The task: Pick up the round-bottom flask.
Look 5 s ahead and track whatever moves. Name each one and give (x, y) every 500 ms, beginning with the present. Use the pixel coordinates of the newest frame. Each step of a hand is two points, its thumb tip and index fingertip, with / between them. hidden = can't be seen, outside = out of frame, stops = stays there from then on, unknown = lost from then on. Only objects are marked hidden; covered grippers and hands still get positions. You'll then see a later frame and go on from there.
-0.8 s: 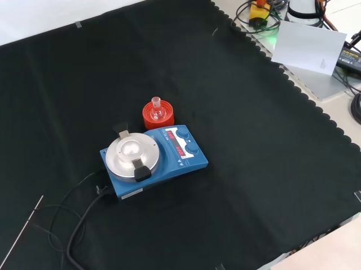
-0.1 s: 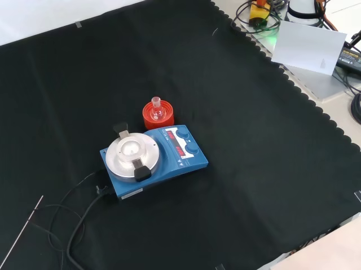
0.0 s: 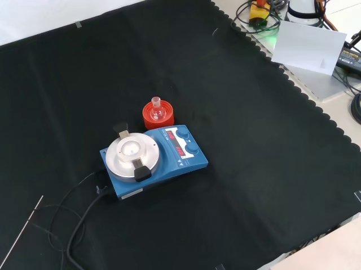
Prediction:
white robot hand: outside outside outside outside (194, 20)/(159, 10) (191, 41)/(155, 33) (183, 55)/(149, 51) (177, 57)/(143, 52) (176, 67)/(143, 63) (173, 82)/(140, 79) (172, 91)/(141, 89)

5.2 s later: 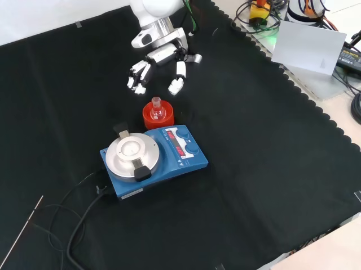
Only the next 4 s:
glass round-bottom flask: (157, 110) (157, 110) (157, 110) (157, 110) (158, 110) (158, 110) (157, 108) (153, 102) (152, 99)
white robot hand: (172, 93)/(142, 93) (171, 98)/(142, 98) (169, 102)/(141, 101) (169, 103)/(143, 102) (168, 104)/(146, 104) (168, 105)/(151, 106) (165, 103)/(151, 104) (161, 99)/(148, 97) (160, 96)/(147, 94)

